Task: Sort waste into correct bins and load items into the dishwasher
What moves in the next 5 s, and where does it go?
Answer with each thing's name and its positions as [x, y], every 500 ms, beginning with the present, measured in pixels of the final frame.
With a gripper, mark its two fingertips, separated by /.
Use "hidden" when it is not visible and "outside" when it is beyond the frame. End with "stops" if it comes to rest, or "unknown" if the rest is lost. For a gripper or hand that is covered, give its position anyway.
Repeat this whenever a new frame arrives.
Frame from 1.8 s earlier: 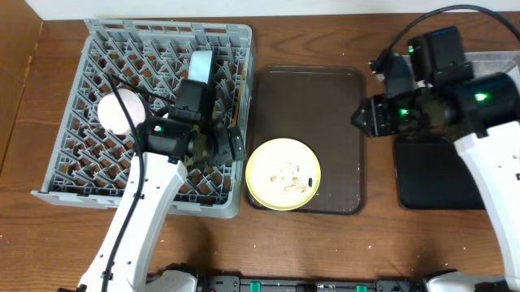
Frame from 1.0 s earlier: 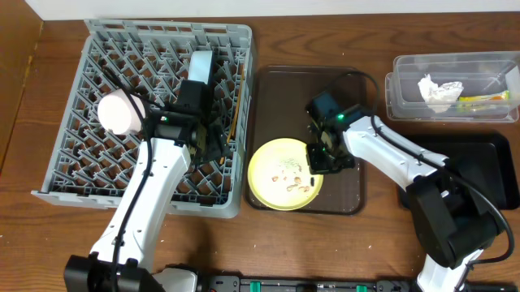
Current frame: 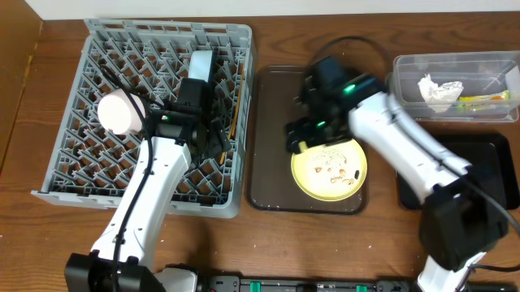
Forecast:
yellow plate: [329, 165] [329, 165] [329, 165] [329, 166] [337, 167] [346, 155] [382, 147] [425, 146] [453, 145] [462, 145] [459, 142]
brown serving tray: [307, 140] [307, 140] [307, 140] [308, 140] [316, 140] [321, 140] stops
rice and food scraps: [335, 167] [335, 167] [335, 167] [335, 168] [342, 168] [351, 157] [387, 150] [430, 152] [458, 161] [466, 168] [465, 170]
left gripper: [218, 123]/[223, 151] [202, 125]/[206, 152] [186, 130]/[196, 156] [176, 133]/[193, 159] stops
right gripper: [292, 147]/[305, 149] [281, 168]/[299, 166] [276, 180]/[297, 177] [275, 184]/[297, 181] [280, 185]/[304, 178] [296, 164]/[313, 158] [336, 139]/[346, 140] [389, 124]/[395, 129] [438, 112]/[444, 119] [456, 106]/[463, 113] [455, 103]/[462, 109]

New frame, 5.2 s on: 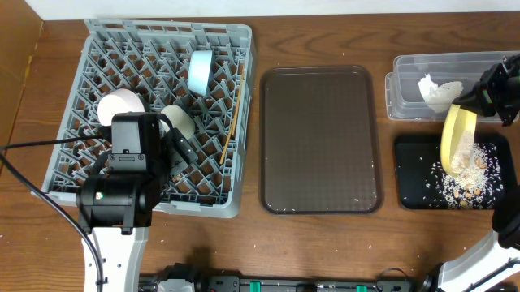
yellow plate: [458, 140] [460, 143] [465, 142] [467, 141] [470, 142] [470, 147] [471, 152] [444, 122] [360, 49] [310, 44] [268, 56]
right gripper: [454, 101]/[461, 108] [455, 103]/[461, 109] [459, 104]/[465, 109] [462, 104]/[468, 110] [470, 107]/[475, 113] [478, 114]/[483, 120] [485, 122]/[491, 127] [455, 98]/[461, 103] [360, 38]/[367, 42] [313, 30]/[320, 37] [278, 35]/[285, 45]

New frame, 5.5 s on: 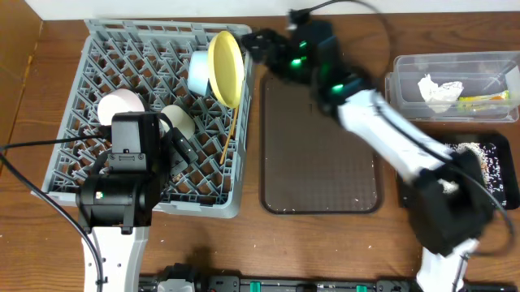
right gripper: [242, 40]/[250, 54] [353, 116]/[362, 147] [399, 170]/[402, 209] [404, 177]/[413, 213] [417, 189]/[453, 198] [417, 186]/[466, 184] [410, 174]/[459, 171] [407, 164]/[456, 161] [416, 161]/[466, 161] [412, 165]/[462, 165] [412, 165]/[462, 165]

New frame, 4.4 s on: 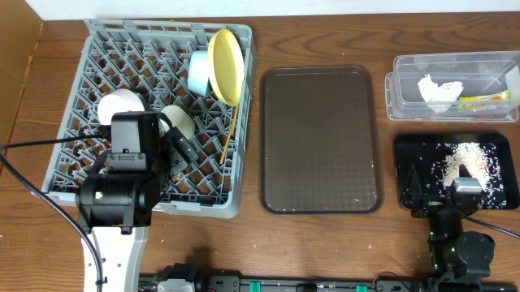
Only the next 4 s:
left gripper: [176, 133]/[193, 159] [176, 133]/[193, 159] [176, 133]/[193, 159] [175, 143]/[200, 169] [165, 161]/[201, 167] [165, 165]/[207, 163] [171, 165]/[213, 161] stops

